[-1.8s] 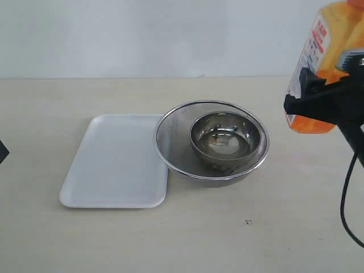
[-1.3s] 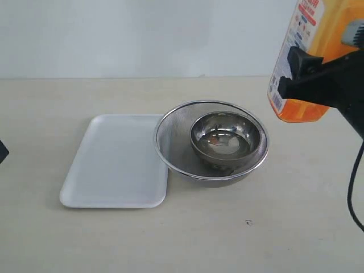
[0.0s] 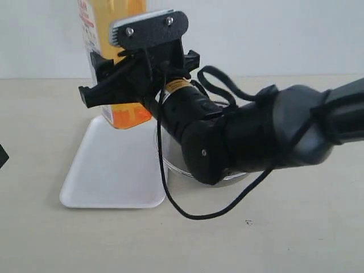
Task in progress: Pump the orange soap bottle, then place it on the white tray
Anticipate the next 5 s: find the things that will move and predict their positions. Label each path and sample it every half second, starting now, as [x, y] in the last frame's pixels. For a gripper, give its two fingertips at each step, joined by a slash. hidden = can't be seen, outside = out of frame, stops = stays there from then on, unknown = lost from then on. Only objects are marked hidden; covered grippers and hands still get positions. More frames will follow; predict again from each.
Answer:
orange soap pump bottle: [118, 43] [109, 76] [106, 97] [107, 105] [107, 107] [107, 109] [110, 114] [111, 114] [116, 113] [120, 112] [121, 111]
robot's left gripper: [0, 148]/[3, 149] [0, 148]/[3, 149] [0, 148]/[3, 149] [0, 149]/[3, 149] [0, 149]/[3, 149] [0, 149]/[3, 149] [0, 149]/[3, 149] [1, 149]/[3, 150] [1, 149]/[3, 150] outside/[2, 147] outside
robot's right gripper: [95, 55]/[135, 43] [88, 90]/[124, 78] [90, 114]/[124, 100] [92, 120]/[125, 105] [93, 124]/[126, 109] [91, 125]/[126, 109] [88, 127]/[127, 111] [90, 117]/[130, 101] [93, 107]/[134, 93] [99, 103]/[141, 91] [101, 98]/[143, 85]

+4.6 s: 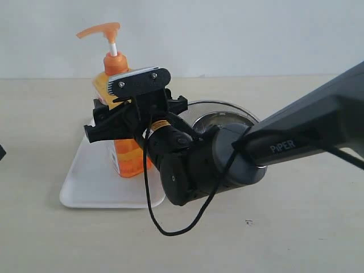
robot's left gripper: outside/[0, 145] outside outside outside outside outside outside outside outside outside/[1, 162] outside/[2, 165]
robot's right gripper: [99, 103]/[141, 91] [98, 97]/[150, 82] [95, 103]/[151, 89] [88, 100]/[146, 87] [76, 103]/[137, 89] [72, 108]/[134, 91] [71, 111]/[134, 89] [103, 118]/[159, 98] [136, 139]/[155, 128] [171, 187]/[172, 187] [193, 223]/[194, 222]

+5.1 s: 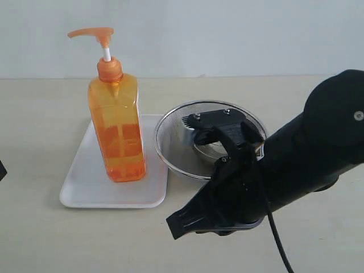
robot's left gripper: outside/[2, 165] outside/[2, 165] outside/[2, 165] outside/[2, 165] outside/[2, 165] outside/[2, 165] outside/[2, 165] outside/[2, 165] outside/[1, 165] outside outside
robot's right gripper: [193, 223]/[194, 222] [193, 221]/[194, 221] [267, 158]/[268, 158] outside outside outside outside stops

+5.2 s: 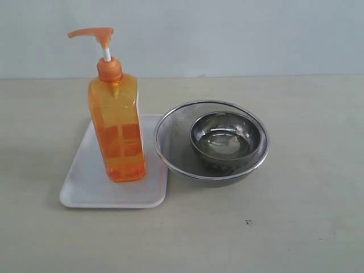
robot's left gripper: outside outside outside outside outside [37, 74]/[92, 74] [74, 72]/[125, 77] [90, 70]/[135, 75] [98, 65]/[117, 66] [90, 62]/[128, 65] [100, 66]/[140, 70]

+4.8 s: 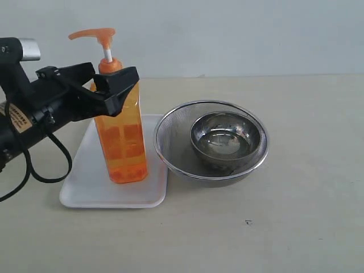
orange soap pump bottle: [118, 115] [119, 116] [126, 118] [117, 115] [112, 112] [111, 107] stops
robot's left gripper: [95, 68]/[136, 73] [114, 61]/[152, 67] [124, 64]/[142, 68] [115, 60]/[133, 67] [111, 55]/[129, 62] [107, 51]/[124, 59] [114, 54]/[130, 64] [110, 53]/[128, 63] [97, 56]/[131, 72] [63, 44]/[103, 62] [43, 68]/[61, 74]

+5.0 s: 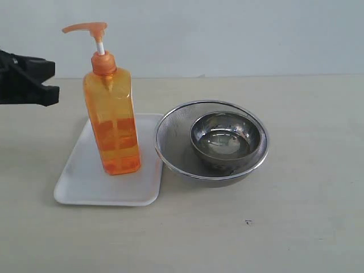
robot's left gripper: [46, 65]/[54, 68] [54, 34]/[56, 35] [66, 31]/[68, 32] [39, 44]/[41, 44] [45, 99]/[48, 99] [72, 106]/[74, 106] [86, 99]/[88, 99] [87, 100]/[89, 100] [90, 100]/[92, 101] [98, 97]/[100, 97] [74, 101]/[75, 101]

